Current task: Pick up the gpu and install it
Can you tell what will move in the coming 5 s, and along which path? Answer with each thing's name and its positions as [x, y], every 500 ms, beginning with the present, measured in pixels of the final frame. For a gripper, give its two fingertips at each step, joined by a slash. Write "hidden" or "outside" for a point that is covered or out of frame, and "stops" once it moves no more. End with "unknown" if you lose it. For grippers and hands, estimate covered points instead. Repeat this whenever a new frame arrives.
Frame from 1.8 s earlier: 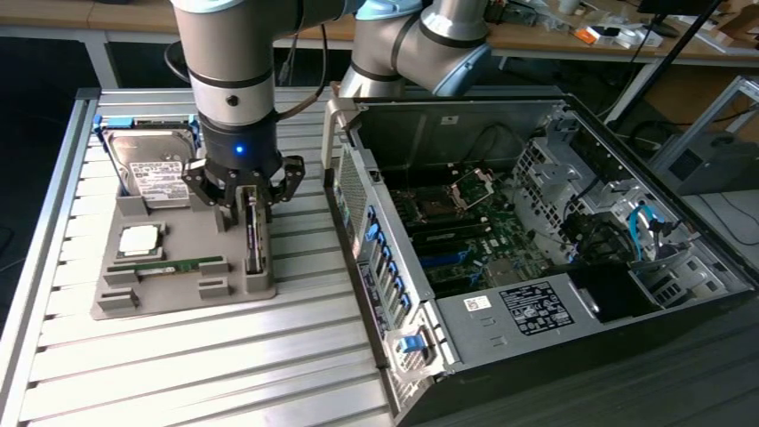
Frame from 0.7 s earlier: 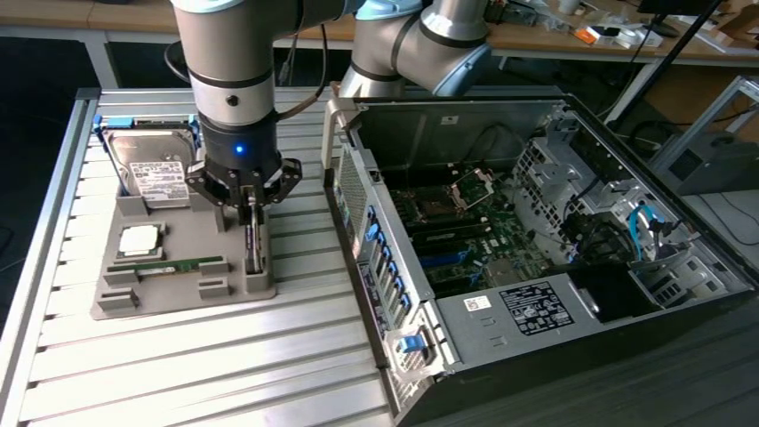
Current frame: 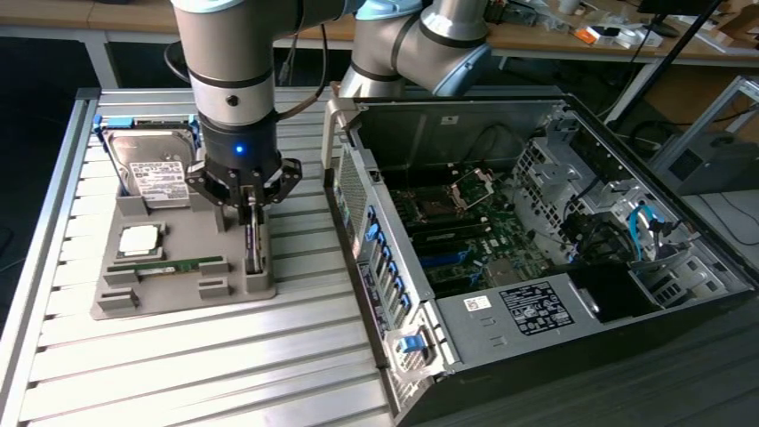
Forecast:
graphics card: [251, 230] [251, 229] [251, 228] [251, 226] [251, 224] [251, 222] [251, 219] [251, 216] [251, 215] stops
gripper: [257, 220]/[244, 220] [257, 218]/[244, 219] [257, 215]/[244, 216] [257, 213]/[243, 214] [257, 211]/[243, 212] [257, 209]/[243, 210] [256, 206]/[243, 207] [256, 203]/[242, 204] [256, 201]/[242, 201] stops

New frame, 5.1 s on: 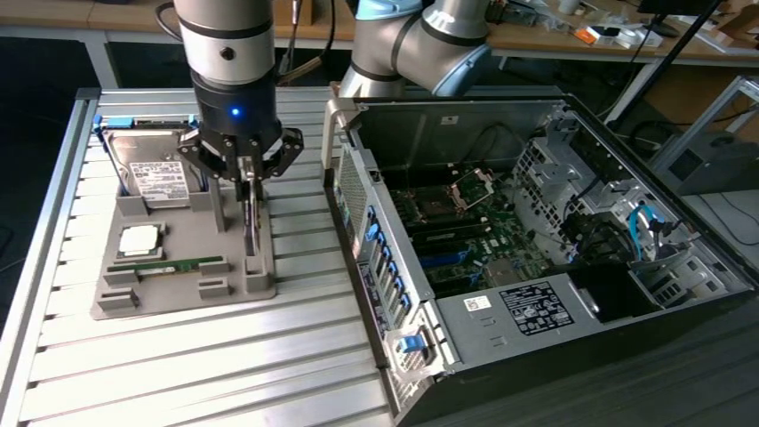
graphics card: [250, 209] [250, 206] [250, 202] [249, 200] [249, 197] [249, 194] [248, 191] [248, 187] [248, 183] [247, 179] [247, 175]
gripper: [256, 195]/[241, 196] [255, 192]/[241, 193] [255, 188]/[241, 189] [255, 185]/[240, 186] [255, 183]/[240, 183] [254, 179]/[240, 180] [254, 176]/[239, 176] [254, 172]/[239, 173] [254, 169]/[239, 169] [254, 165]/[238, 166] [253, 162]/[238, 162]

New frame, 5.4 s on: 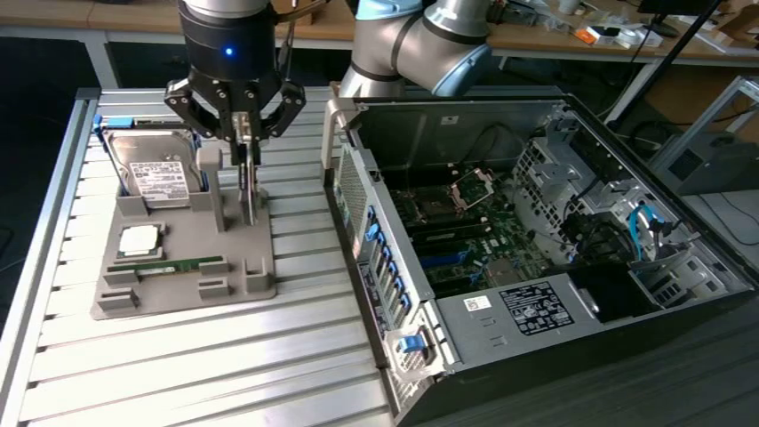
graphics card: [247, 172] [246, 166] [246, 161] [246, 155] [245, 150] [244, 145] [244, 138] [244, 133] [243, 127] [243, 122] [243, 115]
gripper: [253, 158]/[238, 159] [253, 153]/[237, 154] [253, 149]/[237, 149] [252, 144]/[236, 144] [252, 136]/[235, 137] [251, 131]/[235, 132] [251, 124]/[234, 124] [250, 117]/[234, 117] [250, 111]/[233, 111] [250, 106]/[232, 106] [249, 97]/[231, 97]

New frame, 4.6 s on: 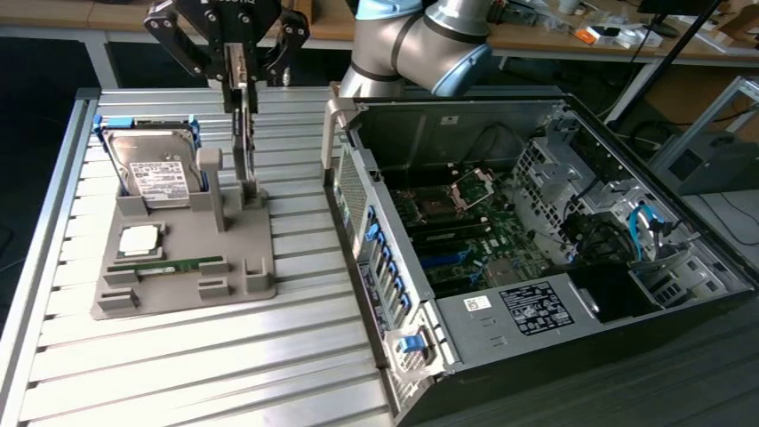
graphics card: [243, 121] [242, 114] [247, 112] [278, 117] [311, 122] [322, 123] [330, 125] [338, 126] [346, 127] [353, 128] [362, 129]
gripper: [250, 105]/[232, 105] [249, 94]/[231, 94] [255, 96]/[237, 96] [290, 102]/[273, 102] [315, 109]/[298, 109] [326, 110]/[309, 110] [335, 112]/[318, 112] [343, 114]/[326, 114] [351, 115]/[335, 115] [360, 116]/[344, 116] [370, 117]/[354, 117]

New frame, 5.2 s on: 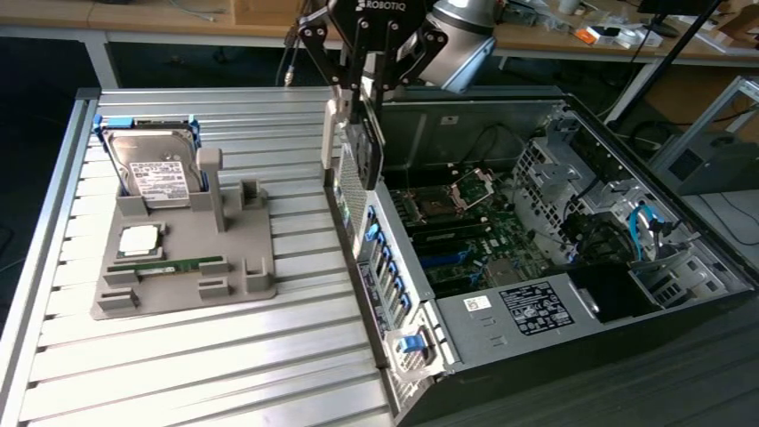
graphics card: [365, 129] [377, 131] [385, 132] [396, 132] [406, 133] [414, 133] [423, 134] [432, 135] [441, 137] [448, 138] [459, 139]
gripper: [374, 118]/[358, 118] [383, 118]/[367, 119] [391, 119]/[375, 119] [402, 120]/[386, 120] [412, 120]/[397, 120] [421, 121]/[406, 121] [430, 121]/[415, 121] [439, 121]/[424, 121] [448, 121]/[434, 122] [457, 122]/[443, 122] [469, 123]/[455, 123]

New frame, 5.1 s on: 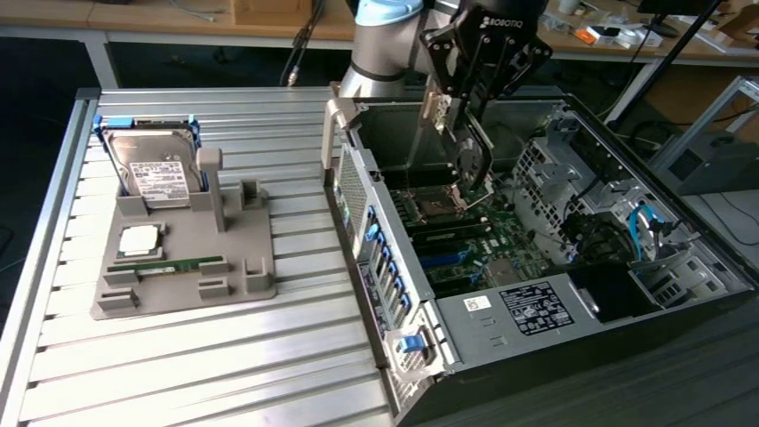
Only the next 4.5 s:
graphics card: [461, 139] [469, 140] [477, 142] [484, 144] [491, 146] [498, 149] [504, 151] [509, 153] [514, 155] [519, 158]
gripper: [470, 123]/[457, 123] [478, 125]/[464, 125] [487, 128]/[474, 128] [496, 130]/[483, 130] [505, 132]/[492, 132] [510, 135]/[498, 135] [517, 138]/[506, 139] [527, 141]/[515, 142] [529, 145]/[518, 146] [531, 150]/[520, 151]

